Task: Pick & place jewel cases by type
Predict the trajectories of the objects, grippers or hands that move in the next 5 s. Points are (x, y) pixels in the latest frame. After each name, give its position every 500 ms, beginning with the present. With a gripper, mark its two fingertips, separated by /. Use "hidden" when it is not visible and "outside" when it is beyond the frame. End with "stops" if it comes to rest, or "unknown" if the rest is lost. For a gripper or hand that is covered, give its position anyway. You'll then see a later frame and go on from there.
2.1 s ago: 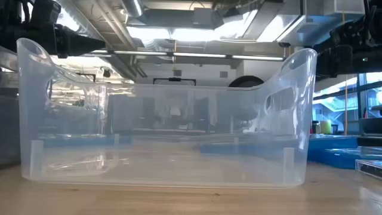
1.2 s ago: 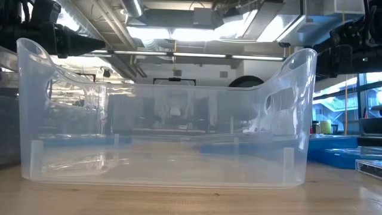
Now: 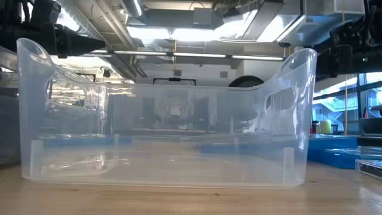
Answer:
robot's right gripper: (292, 65)/(291, 66) (292, 65)/(291, 66) (292, 65)/(291, 66) (292, 65)/(291, 66) (292, 65)/(291, 66) (292, 63)/(291, 67) (292, 63)/(291, 68) (291, 62)/(291, 69) (294, 45)/(290, 62) (311, 7)/(297, 26) (300, 3)/(288, 28)

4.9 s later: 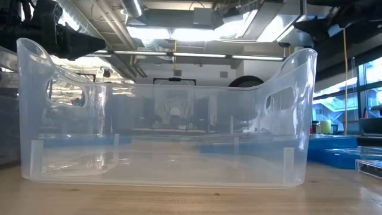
robot's right gripper: (305, 2)/(292, 26) (280, 8)/(271, 35) (273, 65)/(280, 89) (265, 110)/(283, 124) (257, 115)/(277, 129) (257, 120)/(274, 140) (259, 122)/(275, 142) (257, 121)/(273, 141) (253, 115)/(269, 136) (254, 123)/(271, 144) (249, 124)/(266, 145)

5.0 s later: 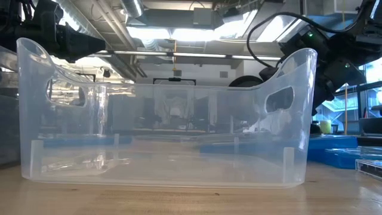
clear plastic bin: (167, 128) (167, 128) (167, 128) (167, 128) (167, 128) (167, 128) (167, 128) (167, 128) (174, 128) stops
clear jewel case with black tray: (227, 139) (226, 138) (218, 136) (214, 137) (209, 137) stops
robot's left gripper: (106, 47)/(106, 44) (106, 47)/(106, 44) (106, 47)/(106, 44) (106, 47)/(106, 44) (106, 46)/(105, 40) (110, 64)/(109, 57) (142, 86)/(141, 85) (160, 124)/(155, 126) (161, 146)/(154, 146) (169, 146)/(164, 147) (169, 146)/(164, 147)
robot's right gripper: (249, 124)/(266, 145) (254, 129)/(263, 141) (253, 118)/(259, 129) (253, 113)/(258, 122) (256, 114)/(260, 123) (257, 116)/(260, 124) (255, 116)/(259, 124) (256, 117)/(260, 125) (259, 121)/(264, 129) (260, 123)/(265, 131) (258, 120)/(268, 135)

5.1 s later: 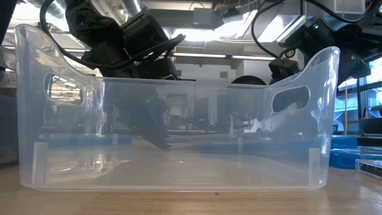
clear jewel case with black tray: (207, 138) (208, 138) (215, 136) (219, 136) (220, 136) (224, 134) (230, 130) (233, 128) (234, 127) (237, 125) (239, 122)
robot's left gripper: (169, 146)/(164, 147) (174, 143)/(170, 144) (181, 137)/(180, 137) (185, 133)/(184, 133) (183, 135)/(181, 136) (188, 145)/(189, 146) (192, 142)/(193, 143) (195, 136)/(197, 137) (195, 135)/(197, 137) (197, 125)/(198, 127) (198, 116)/(199, 118)
robot's right gripper: (257, 119)/(269, 136) (256, 125)/(270, 144) (248, 124)/(260, 143) (249, 124)/(257, 139) (249, 124)/(257, 139) (249, 123)/(257, 138) (243, 113)/(249, 129) (243, 110)/(249, 127) (245, 114)/(248, 123) stops

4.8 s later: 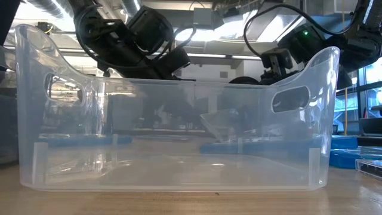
clear plastic bin: (175, 128) (175, 128) (175, 128) (175, 128) (175, 128) (175, 128) (175, 128) (175, 128) (186, 128) (189, 128) (193, 128)
clear jewel case with black tray: (239, 122) (239, 121) (238, 116) (233, 104) (226, 54) (219, 14) (217, 13) (207, 37) (196, 78) (205, 87) (213, 96)
robot's left gripper: (198, 116)/(200, 118) (198, 116)/(199, 118) (195, 115)/(196, 116) (176, 64)/(177, 62) (147, 59)/(147, 55) (134, 81)/(135, 77) stops
robot's right gripper: (246, 113)/(249, 122) (246, 113)/(249, 120) (244, 111)/(245, 114) (237, 96)/(237, 98) (227, 47)/(226, 49) (221, 18)/(220, 21) (220, 2)/(218, 5) (221, 26)/(220, 30) (212, 55)/(211, 58) (210, 54)/(208, 58) (214, 51)/(209, 63)

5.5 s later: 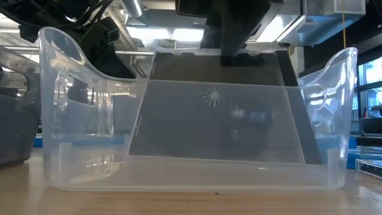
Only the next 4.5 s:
clear jewel case with black tray: (221, 106) (205, 130) (195, 145) stops
robot's left gripper: (134, 81)/(135, 78) (133, 83)/(134, 80) (130, 87)/(131, 85) (148, 73)/(147, 67) (180, 86)/(179, 80) (200, 114)/(199, 109) (201, 124)/(199, 120) (202, 122)/(199, 120) (203, 123)/(202, 120) (203, 124)/(204, 117)
robot's right gripper: (224, 52)/(218, 64) (227, 34)/(222, 44) (254, 64)/(250, 71) (274, 92)/(274, 97) (276, 99)/(279, 112) (298, 115)/(314, 129) (298, 116)/(313, 137) (293, 111)/(307, 137) stops

